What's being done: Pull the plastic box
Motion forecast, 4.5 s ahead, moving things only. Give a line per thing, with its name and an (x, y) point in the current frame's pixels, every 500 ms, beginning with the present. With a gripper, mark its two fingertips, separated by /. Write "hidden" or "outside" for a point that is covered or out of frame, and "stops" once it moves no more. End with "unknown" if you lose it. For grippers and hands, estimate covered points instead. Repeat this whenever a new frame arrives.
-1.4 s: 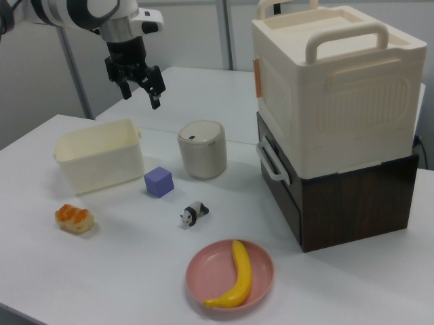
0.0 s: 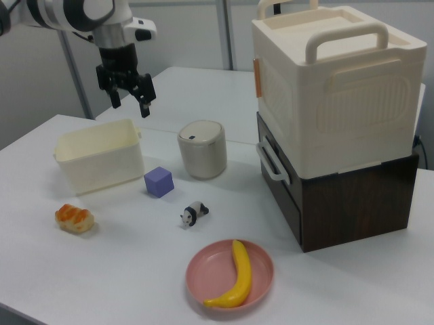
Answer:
cream plastic box: (100, 156) (100, 156) (100, 156) (100, 156) (99, 156) (99, 159) (102, 164) (104, 167) stops
black robot gripper: (116, 106)/(145, 116) (117, 124)/(147, 131) (98, 131)/(130, 131) (79, 137)/(111, 130) (79, 155)/(110, 146) (81, 160)/(112, 149) (89, 162)/(121, 151) (99, 160)/(131, 150) (110, 146)/(141, 141) (120, 132)/(150, 132)

